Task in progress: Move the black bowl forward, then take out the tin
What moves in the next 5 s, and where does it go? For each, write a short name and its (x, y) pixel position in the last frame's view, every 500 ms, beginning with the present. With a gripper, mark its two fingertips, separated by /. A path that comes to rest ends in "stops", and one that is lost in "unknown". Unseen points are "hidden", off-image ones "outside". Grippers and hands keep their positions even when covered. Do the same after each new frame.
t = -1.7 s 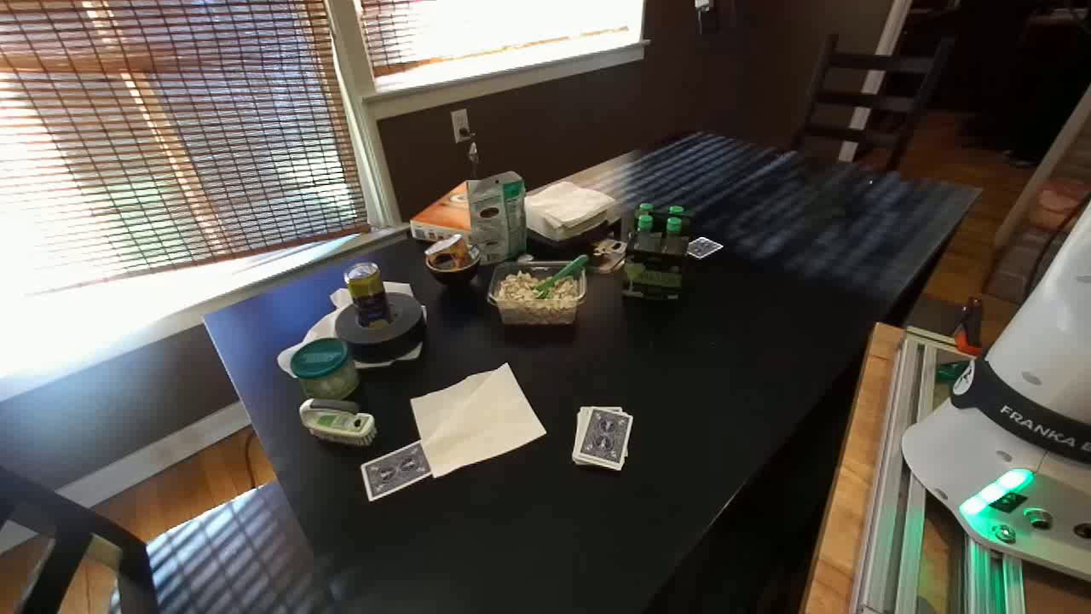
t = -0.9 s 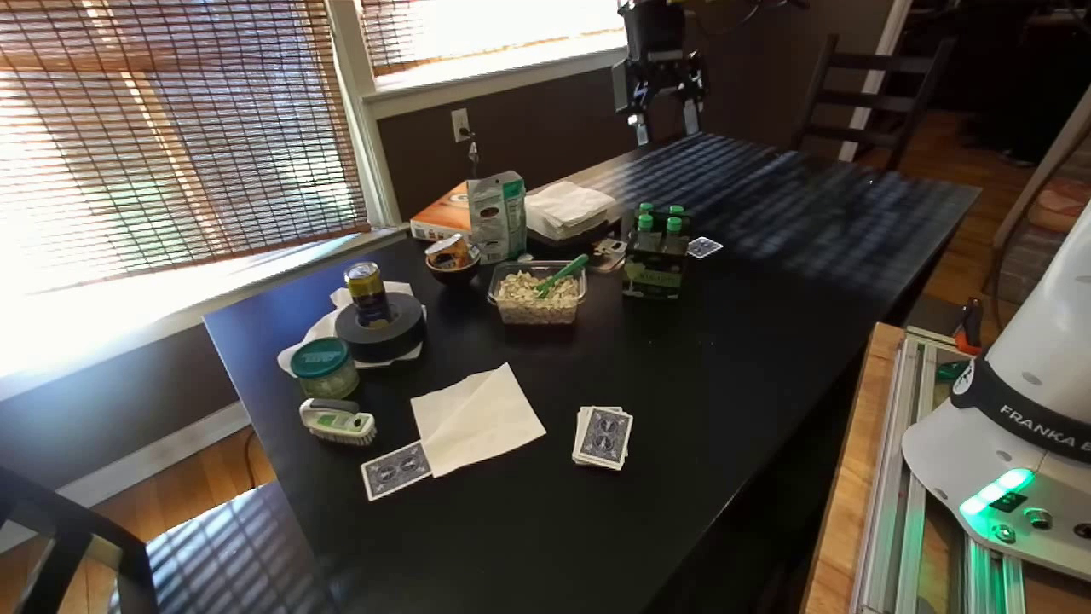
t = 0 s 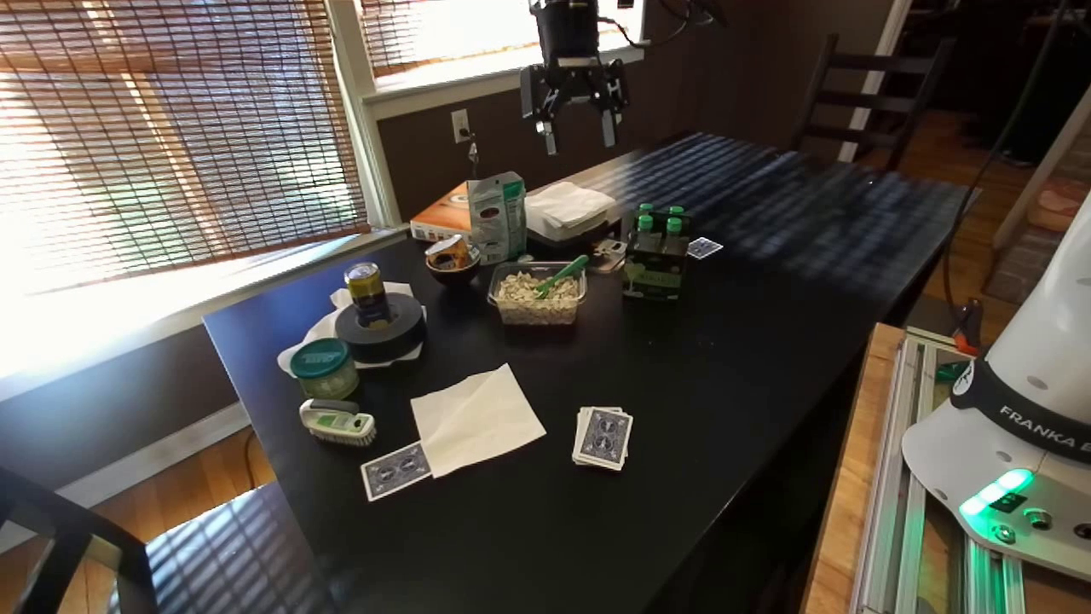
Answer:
gripper: (613, 145)/(560, 154) (578, 120)/(535, 126) (565, 123)/(522, 129) (476, 188)/(442, 206) (467, 238)/(446, 265) (461, 239)/(438, 265) (450, 251)/(436, 280) (450, 256)/(442, 288) (455, 265)/(450, 294) (456, 271)/(452, 297) (452, 270)/(450, 278)

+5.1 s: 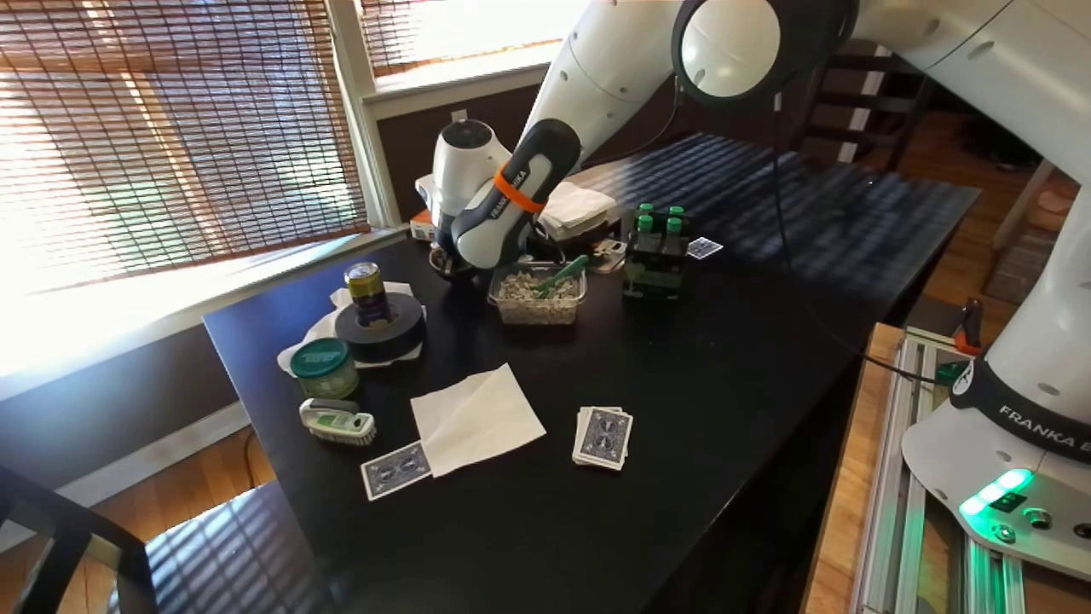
black bowl: (455, 266) (452, 266) (445, 246) (461, 233) (472, 232) (476, 227) (480, 219) (495, 235) (521, 277) (547, 319) (566, 337)
tin with orange label: (452, 254) (449, 254) (441, 233) (456, 220) (465, 217) (468, 211) (470, 201) (483, 216) (509, 258) (535, 300) (554, 320)
gripper: (452, 272)/(451, 276) (449, 275)/(449, 278) (431, 247)/(430, 250) (452, 234)/(451, 235) (462, 227)/(461, 228) (464, 233)/(462, 234) (461, 209)/(460, 210) (512, 230)/(513, 232) (581, 292)/(582, 295) (558, 331)/(558, 335) (577, 355)/(578, 358)

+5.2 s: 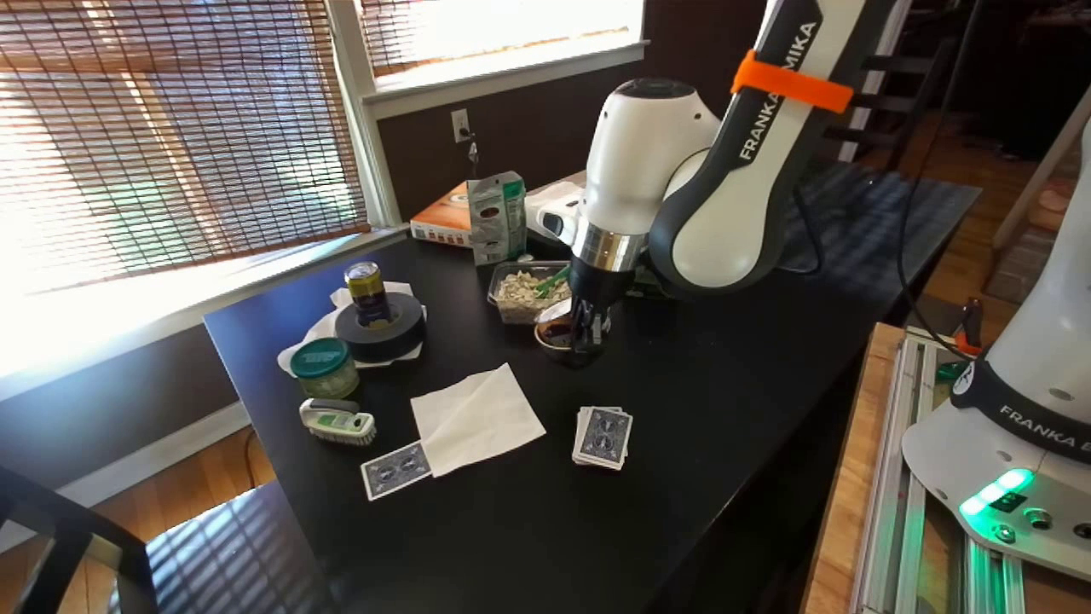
black bowl: (573, 339) (541, 359) (543, 354) stops
tin with orange label: (561, 324) (530, 345) (534, 340) stops
gripper: (574, 353)/(574, 357) (539, 376)/(539, 380) (538, 366)/(537, 369) (535, 366)/(534, 374) (505, 296)/(496, 327) (545, 292)/(551, 331) (541, 298)/(561, 338) (541, 300)/(564, 339) (534, 294)/(554, 333) (514, 297)/(529, 334) (526, 315)/(536, 340)

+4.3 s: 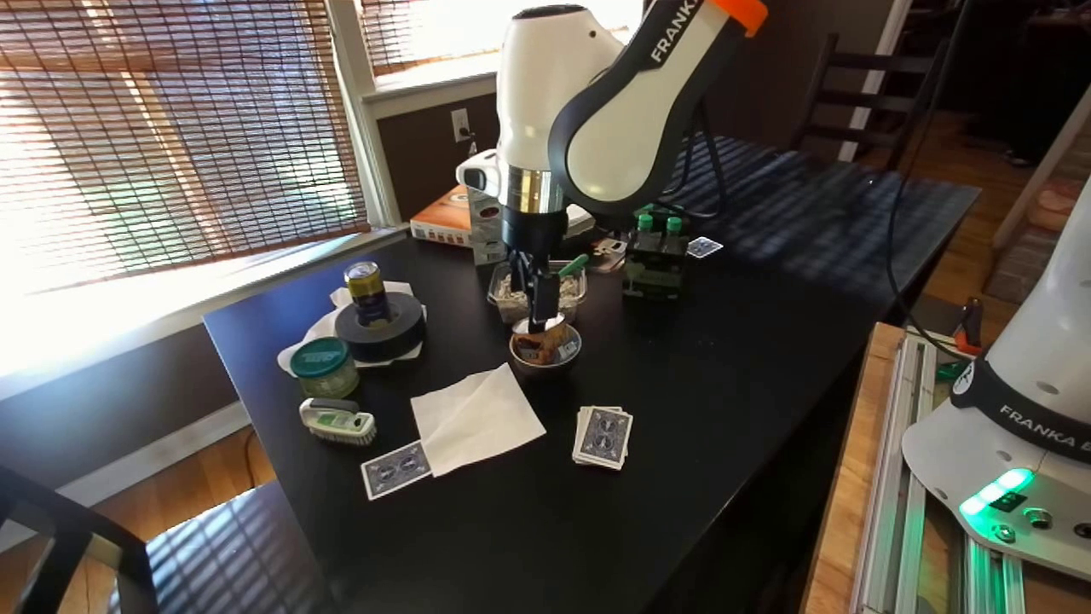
black bowl: (545, 355) (543, 351) (540, 347) (537, 343) (530, 338) stops
tin with orange label: (539, 339) (536, 336) (533, 332) (529, 328) (505, 308) (479, 292) (438, 320) (434, 359) (444, 346) stops
gripper: (518, 291)/(535, 329) (521, 311)/(534, 340) (529, 327)/(533, 337) (524, 326)/(524, 327) (504, 293)/(504, 293) (470, 280)/(470, 280) (429, 311)/(429, 311) (426, 353)/(427, 354) (436, 343)/(436, 344) (443, 342)/(443, 358) (470, 282)/(467, 316)

